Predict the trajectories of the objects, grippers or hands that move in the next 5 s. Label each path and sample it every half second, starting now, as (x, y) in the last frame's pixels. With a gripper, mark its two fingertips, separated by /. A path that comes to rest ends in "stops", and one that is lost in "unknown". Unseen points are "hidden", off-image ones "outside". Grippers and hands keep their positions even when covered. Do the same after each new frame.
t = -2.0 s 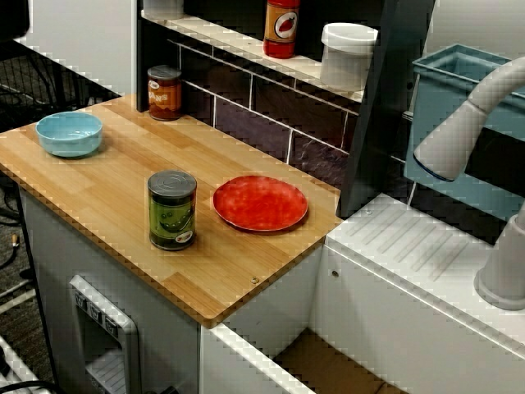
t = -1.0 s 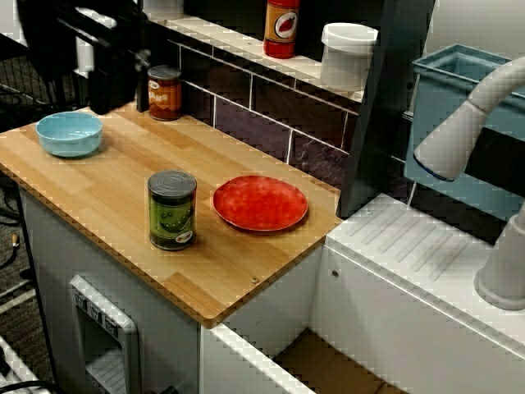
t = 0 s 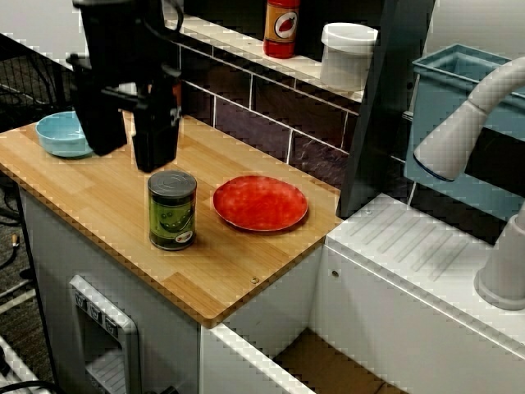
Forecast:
green can: (172, 210) (172, 210) (172, 210) (172, 210) (172, 210) (172, 210) (172, 210) (172, 210) (172, 210) (168, 207) (153, 193)
black robot gripper: (105, 153)/(150, 170) (109, 181)/(155, 198) (135, 197)/(177, 213) (137, 179)/(184, 195) (137, 179)/(184, 195) (157, 225)/(204, 245) (170, 259)/(214, 282) (190, 277)/(229, 298) (224, 268)/(239, 277) (203, 266)/(211, 270) (187, 230)/(195, 234)

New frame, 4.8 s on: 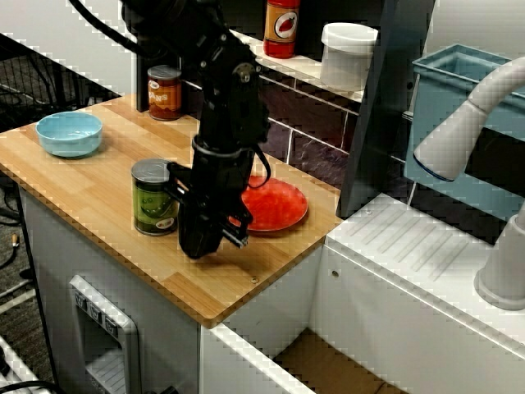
green can: (155, 197) (147, 188) (121, 177) (110, 173) (109, 173) (108, 172) (108, 172) (108, 172) (108, 172) (112, 170) (131, 160)
black robot gripper: (189, 253)/(198, 257) (180, 202)/(188, 205) (154, 179)/(163, 181) (143, 162)/(152, 164) (141, 150)/(151, 151) (132, 138)/(144, 138) (100, 128)/(111, 128) (68, 125)/(78, 124) (41, 153)/(52, 153) (51, 173)/(62, 172) (83, 169)/(94, 168)

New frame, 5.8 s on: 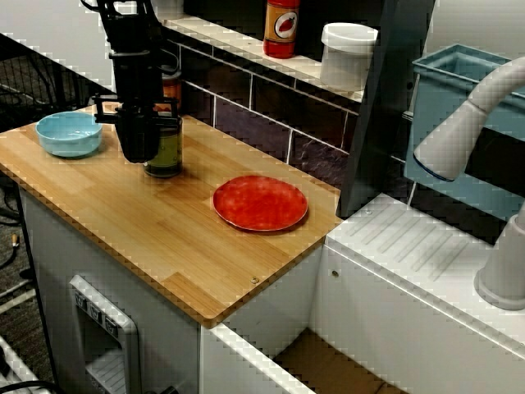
green can: (162, 144) (162, 144) (162, 144) (165, 147) (170, 153) (175, 159) (180, 165) (186, 172) (189, 176) stops
black robot gripper: (135, 162)/(145, 161) (126, 149)/(136, 148) (116, 136)/(126, 135) (120, 136)/(130, 135) (133, 146)/(143, 145) (146, 155)/(156, 154) (151, 162)/(163, 161) (142, 165)/(160, 164) (132, 160)/(160, 159) (127, 146)/(168, 143) (148, 135)/(190, 130)

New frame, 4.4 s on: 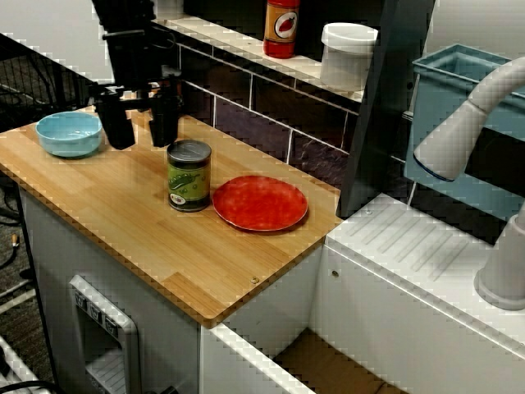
green can: (189, 176) (189, 176) (189, 176) (191, 176) (197, 178) (202, 178) (196, 177) (182, 176) (165, 173) stops
black robot gripper: (123, 148)/(163, 145) (144, 137)/(186, 132) (155, 130)/(197, 126) (163, 145)/(205, 143) (170, 161)/(215, 161) (177, 168)/(224, 169) (169, 166)/(215, 167) (152, 162)/(198, 161) (130, 152)/(174, 151) (118, 133)/(160, 131) (89, 118)/(130, 114)

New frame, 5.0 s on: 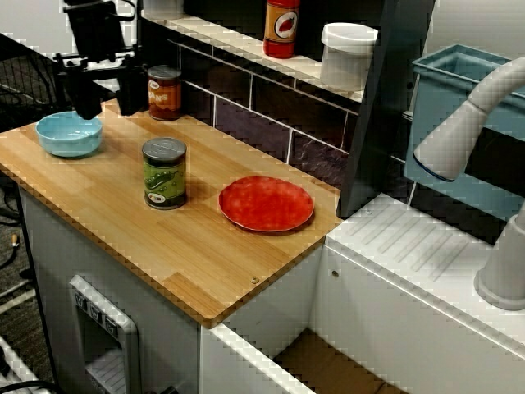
light blue bowl: (70, 134) (70, 134) (70, 134) (70, 134) (70, 134) (73, 127) (77, 119) (94, 103) (131, 91) (141, 104) (138, 129)
black robot gripper: (89, 118)/(130, 114) (73, 115)/(110, 116) (68, 123)/(104, 127) (66, 133)/(101, 140) (64, 143)/(98, 153) (76, 133)/(100, 140) (89, 124)/(102, 127) (109, 106)/(119, 109) (148, 98)/(157, 102) (158, 118)/(168, 122) (154, 145)/(164, 149)

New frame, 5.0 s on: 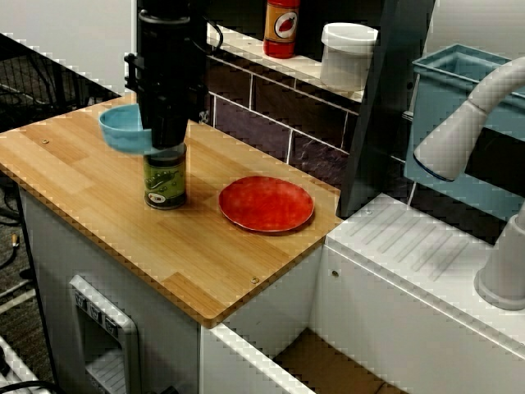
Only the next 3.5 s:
light blue bowl: (138, 129) (145, 132) (151, 131) stops
black robot gripper: (154, 145)/(164, 149) (160, 148)/(170, 152) (166, 147)/(176, 151) (168, 145)/(182, 151) (158, 135)/(194, 152) (150, 120)/(187, 133) (129, 100)/(165, 111) (94, 84)/(129, 89)

